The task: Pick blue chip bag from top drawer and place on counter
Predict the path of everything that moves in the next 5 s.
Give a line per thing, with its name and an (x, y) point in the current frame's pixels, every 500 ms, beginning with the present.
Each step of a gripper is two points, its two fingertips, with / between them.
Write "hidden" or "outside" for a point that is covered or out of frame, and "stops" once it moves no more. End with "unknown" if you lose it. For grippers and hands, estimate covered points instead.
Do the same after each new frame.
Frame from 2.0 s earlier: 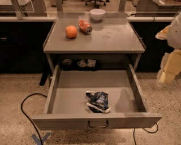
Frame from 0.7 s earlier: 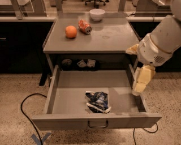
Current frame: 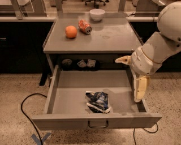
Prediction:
robot gripper: (115, 61)/(137, 101) (112, 62)/(135, 102) (106, 64)/(130, 103) (91, 71)/(115, 110) (76, 78)/(101, 117) (78, 79)/(103, 117) (85, 79)/(108, 117) (85, 77)/(108, 115) (84, 76)/(107, 113) (76, 78)/(109, 107) (75, 80)/(111, 104)

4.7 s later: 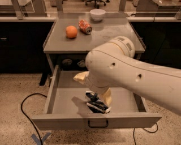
blue chip bag: (98, 102) (98, 102) (98, 102) (98, 102) (98, 102) (98, 102) (98, 102) (98, 102) (96, 101) (94, 99) (96, 92)
robot gripper: (74, 79)/(109, 106) (75, 81)/(112, 104) (82, 80)/(116, 102) (92, 76)/(121, 101) (93, 76)/(120, 101) (89, 78)/(116, 101) (84, 81)/(112, 101) (83, 86)/(109, 106) (83, 91)/(106, 107) (89, 96)/(100, 104) (94, 91)/(102, 97)

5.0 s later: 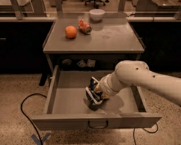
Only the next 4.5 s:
blue chip bag: (96, 92) (99, 74) (104, 51) (108, 27) (107, 18) (105, 21) (105, 30) (105, 35) stops
robot gripper: (94, 91)/(102, 97) (98, 73)/(106, 80) (104, 50)/(112, 58) (108, 26)/(117, 35) (104, 17)/(112, 24) (101, 19)/(107, 25) (102, 28)/(107, 34) (102, 33)/(107, 40) stops

